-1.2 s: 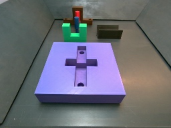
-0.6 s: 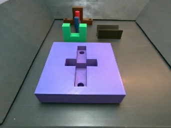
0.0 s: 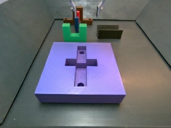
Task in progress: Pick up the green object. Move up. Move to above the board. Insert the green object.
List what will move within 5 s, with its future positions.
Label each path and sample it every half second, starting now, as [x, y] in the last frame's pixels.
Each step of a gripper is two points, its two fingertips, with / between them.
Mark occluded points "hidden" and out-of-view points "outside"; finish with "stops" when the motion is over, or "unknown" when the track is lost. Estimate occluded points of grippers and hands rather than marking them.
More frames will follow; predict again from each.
green U-shaped block: [75, 35] [75, 35] [75, 35] [75, 35] [75, 35] [74, 34] [75, 34] [77, 31] [77, 19] [76, 5] hidden
gripper: [97, 17]/[76, 17] [95, 22]/[75, 22] [94, 27]/[75, 27] [93, 31]/[74, 30] [89, 31]/[77, 31] [86, 31]/[77, 30] [88, 31]/[79, 30] [89, 29]/[80, 29] [90, 17]/[81, 17] outside outside

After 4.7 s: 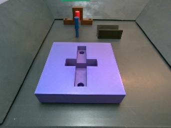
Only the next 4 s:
green U-shaped block: [75, 0] hidden [64, 0] [81, 9] [81, 23] [81, 36] [81, 46] [81, 51] [81, 54]
gripper: outside outside outside outside [115, 11]/[99, 12] [105, 31]/[90, 31] [100, 38]/[87, 39] [99, 44]/[86, 44] [99, 50]/[86, 50]

